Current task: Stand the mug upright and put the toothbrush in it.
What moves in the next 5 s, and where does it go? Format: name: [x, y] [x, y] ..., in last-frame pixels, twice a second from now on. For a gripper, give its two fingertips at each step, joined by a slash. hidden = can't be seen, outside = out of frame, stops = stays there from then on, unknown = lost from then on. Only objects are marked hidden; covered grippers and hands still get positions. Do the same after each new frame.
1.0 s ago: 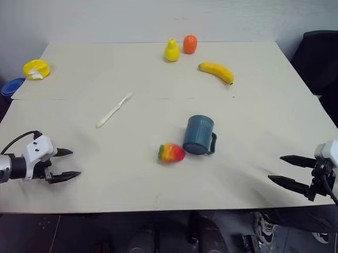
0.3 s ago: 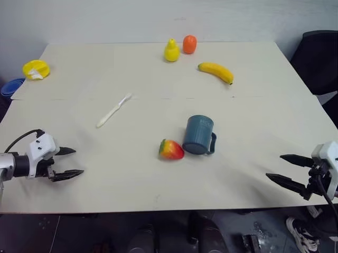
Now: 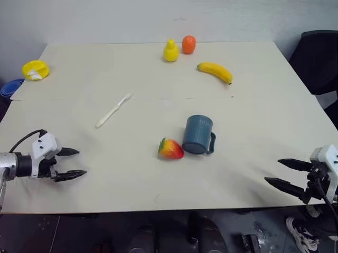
red and yellow strawberry: [171, 150] [171, 150] [171, 150] [167, 146] [76, 148] [60, 145] [57, 147] [51, 151] stops
blue mug: [198, 134] [198, 134] [198, 134] [196, 134] [195, 134] [196, 134] [192, 133] [186, 134] [184, 136] [183, 139] [182, 125]
left gripper: [80, 152]/[87, 171] [148, 139]/[144, 165] [174, 139]/[170, 160] [167, 137]/[164, 155] [71, 142]/[84, 154] [51, 131]/[72, 141] [83, 117]/[94, 132] [150, 130]/[145, 158] [150, 128]/[146, 156] [151, 127]/[147, 153] [143, 122]/[144, 147]
right gripper: [277, 161]/[264, 178] [243, 156]/[236, 186] [237, 154]/[225, 187] [238, 151]/[226, 180] [221, 136]/[210, 161] [221, 135]/[210, 158] [222, 131]/[213, 143] [204, 130]/[204, 133] [198, 128]/[198, 132] [191, 126]/[193, 131] [200, 113]/[196, 120]

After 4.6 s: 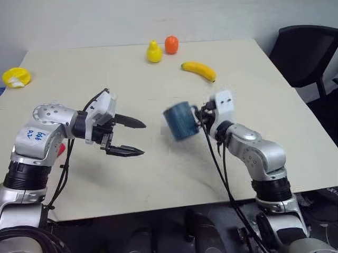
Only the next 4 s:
red and yellow strawberry: [50, 150] [50, 150] [50, 150] hidden hidden hidden hidden hidden [63, 143]
blue mug: [182, 121] [183, 126] [184, 129] [189, 130] [194, 130] [194, 130] [196, 131] stops
white toothbrush: hidden hidden [99, 114] [105, 112] [109, 110] [110, 110] [136, 106] [176, 101] [216, 95]
left gripper: [146, 126]/[145, 152] [143, 121]/[143, 146] [140, 115]/[143, 138] [124, 110]/[133, 125] [112, 106]/[125, 114] [113, 107]/[118, 110] [137, 105]/[141, 107] [174, 101]/[179, 104] [211, 96]/[218, 100]
right gripper: [194, 107]/[196, 112] [202, 115]/[196, 122] [213, 119]/[195, 131] [232, 112]/[214, 134] [247, 106]/[229, 138] [246, 109]/[227, 140] [253, 118]/[232, 145] [266, 125]/[242, 148] [279, 133]/[252, 152]

